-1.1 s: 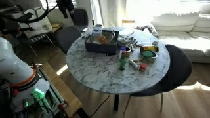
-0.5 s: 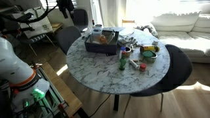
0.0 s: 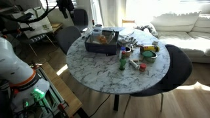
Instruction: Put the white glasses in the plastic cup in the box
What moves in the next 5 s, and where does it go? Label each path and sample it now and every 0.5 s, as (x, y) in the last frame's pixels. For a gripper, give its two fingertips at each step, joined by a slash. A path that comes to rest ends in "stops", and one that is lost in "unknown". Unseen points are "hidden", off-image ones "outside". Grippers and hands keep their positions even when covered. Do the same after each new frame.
gripper: (73, 18)/(67, 19) (72, 20)/(67, 19) (75, 27)/(73, 23) (80, 30)/(79, 25) (80, 29)/(79, 24) (78, 30)/(78, 24) (80, 35)/(82, 30) (80, 35)/(83, 30) (80, 37)/(82, 33) (81, 39)/(83, 34) (83, 39)/(85, 34)

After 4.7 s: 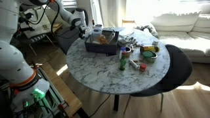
white sunglasses: (84, 37) (84, 37) (85, 37) (85, 35) (84, 29) (87, 21) (93, 18) (95, 22) (97, 26) (98, 28) (98, 28)
gripper: (82, 39)/(84, 34) (83, 39)/(86, 34) (84, 38)/(85, 36) (84, 35)/(85, 34) (83, 28)/(83, 27) (85, 21)/(86, 21) (91, 19)/(92, 18) (92, 24)/(93, 23) (95, 27)/(96, 26) (97, 28)/(97, 27) (96, 29)/(98, 27)

